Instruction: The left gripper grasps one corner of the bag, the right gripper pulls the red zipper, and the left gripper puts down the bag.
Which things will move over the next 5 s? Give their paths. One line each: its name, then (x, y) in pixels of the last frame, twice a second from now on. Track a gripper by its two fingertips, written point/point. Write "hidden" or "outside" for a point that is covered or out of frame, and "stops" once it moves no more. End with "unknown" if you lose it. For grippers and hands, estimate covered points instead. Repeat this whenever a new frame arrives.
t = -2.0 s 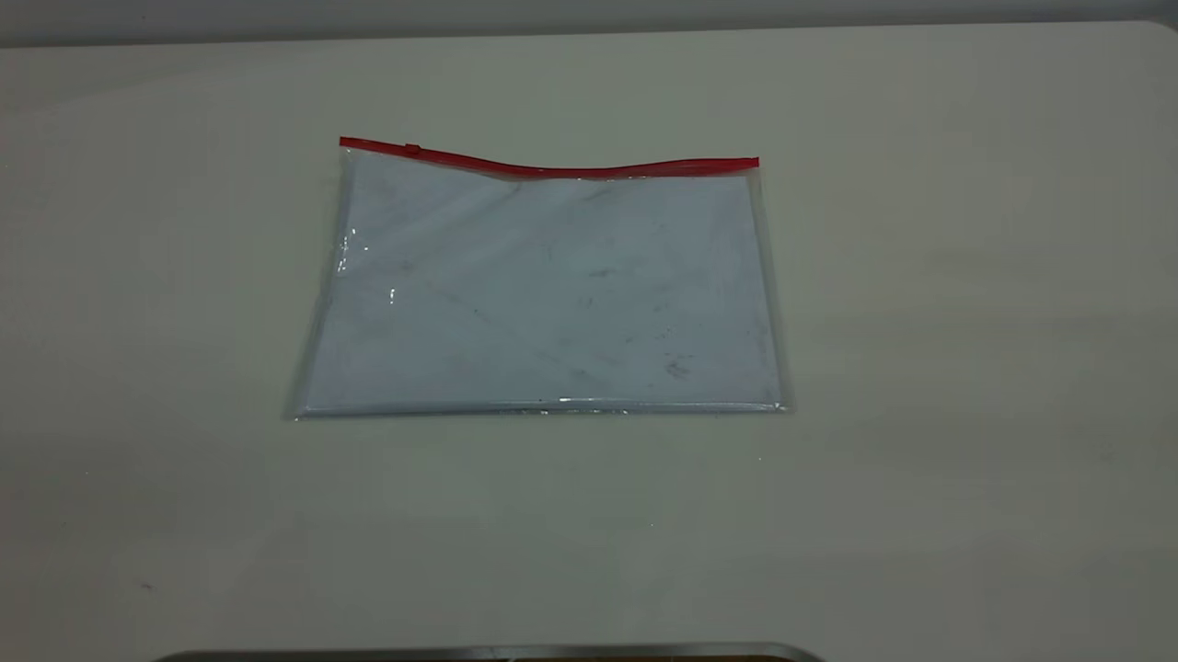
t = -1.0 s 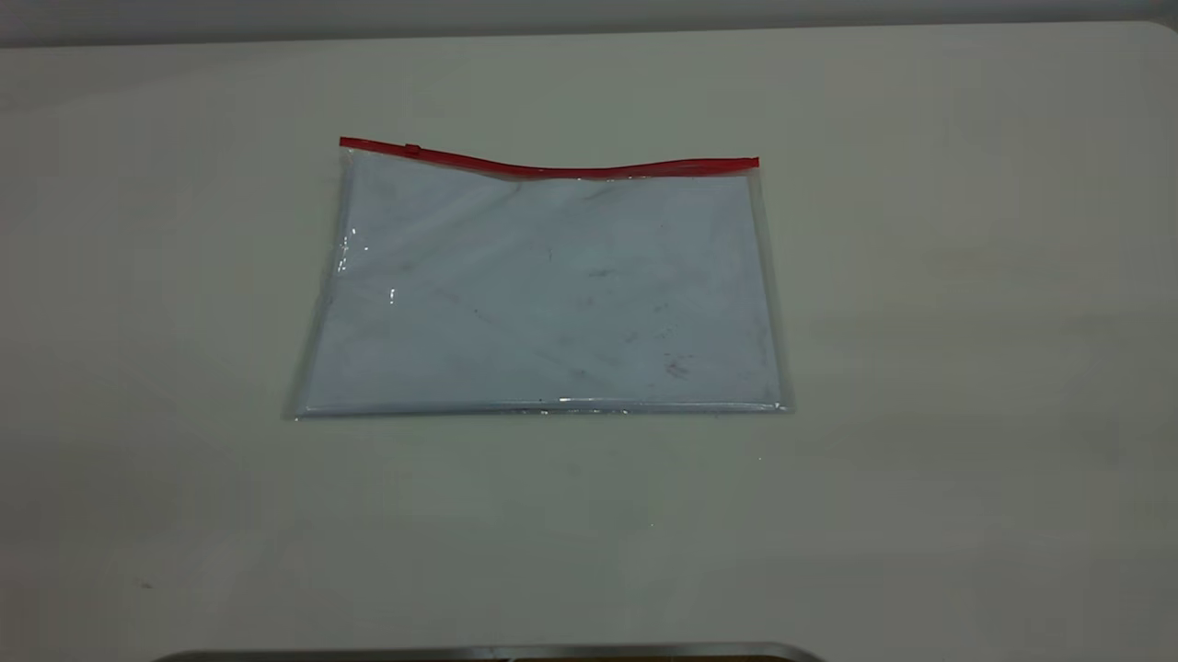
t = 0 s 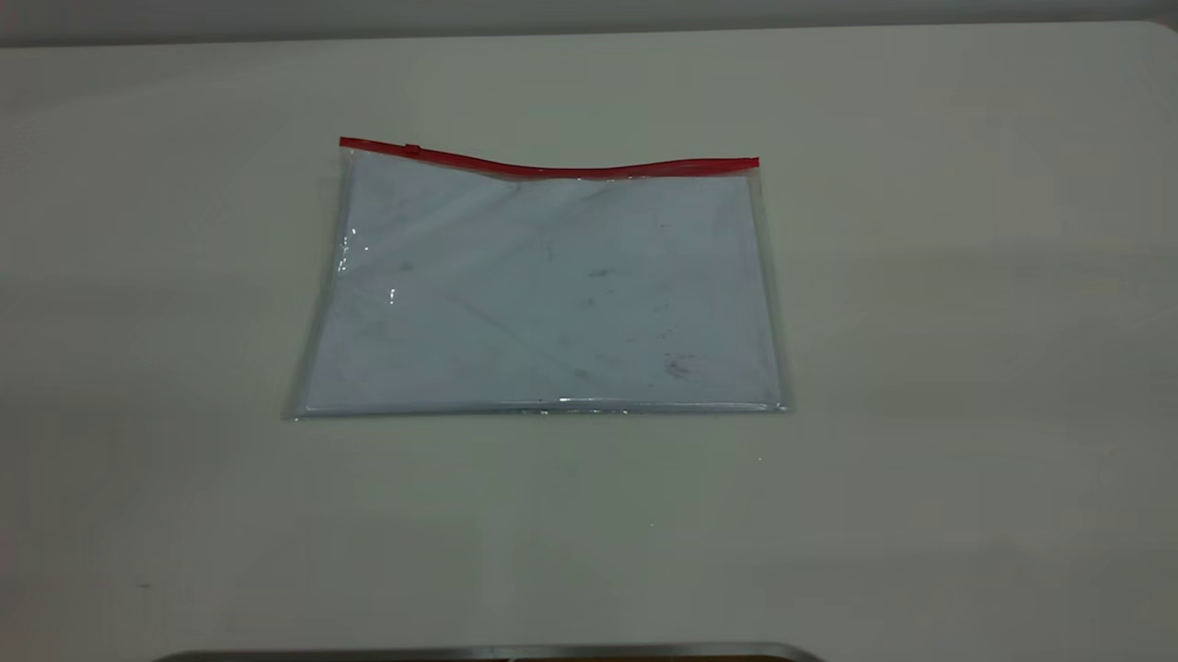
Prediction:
clear plastic bag with red zipper: (545, 285) (545, 285) (545, 285) (545, 285) (546, 284) (548, 283) (571, 287) (617, 293) (627, 294) stops
robot's left gripper: outside outside (82, 91)/(171, 93) (275, 152)/(333, 150) (351, 201)/(398, 195) (385, 191)/(417, 184) (418, 188)/(421, 189) (505, 152)/(506, 156) (512, 146)/(512, 150) stops
robot's right gripper: outside outside outside (670, 39)/(720, 40) (670, 36)/(721, 36) (681, 28)/(733, 26) (655, 18)/(698, 8) (559, 24)/(590, 15) (547, 92)/(575, 80) (528, 113)/(558, 103) (526, 103)/(549, 95)

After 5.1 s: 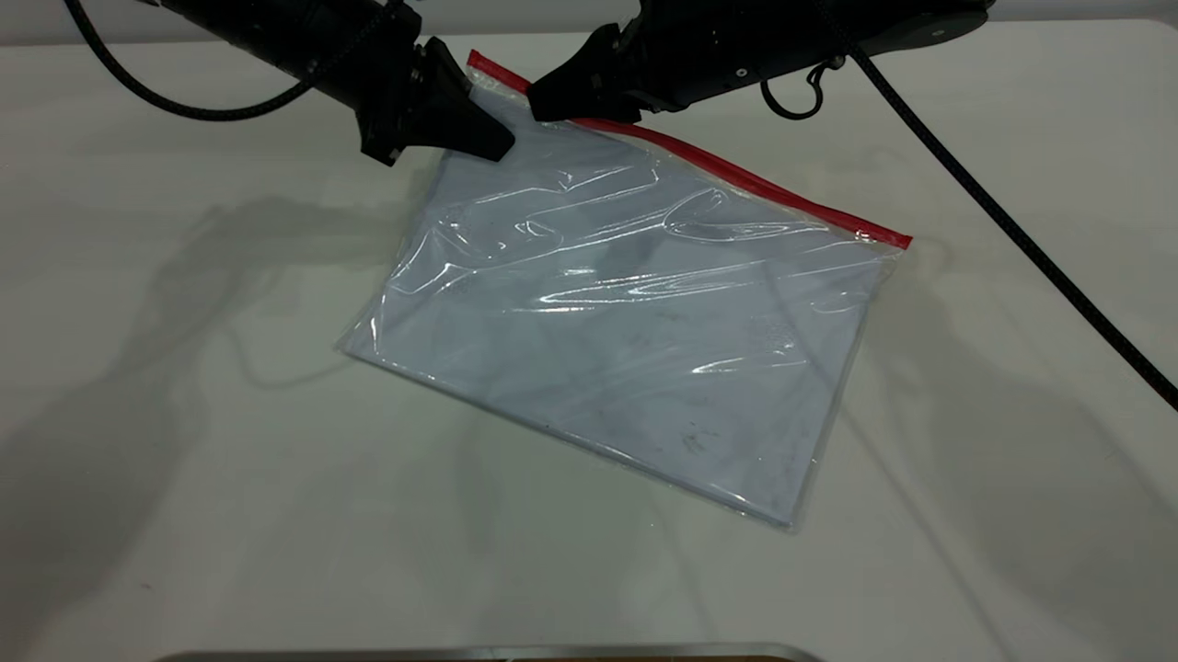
clear plastic bag with red zipper: (626, 294) (629, 287) (583, 257) (554, 228) (524, 198) (510, 186) (557, 241) (593, 292) (597, 309) stops
robot's left gripper: (514, 140)/(514, 145) (519, 130)/(520, 134) (520, 72)/(521, 76) outside outside outside (468, 21)/(470, 23) (505, 89)/(520, 91) outside outside outside
robot's right gripper: (528, 102)/(547, 96) (537, 96)/(540, 94) (582, 77)/(584, 76) (635, 124)/(637, 123) (737, 200)/(739, 199) (768, 220)/(770, 219) (766, 128)/(785, 119) outside outside outside outside

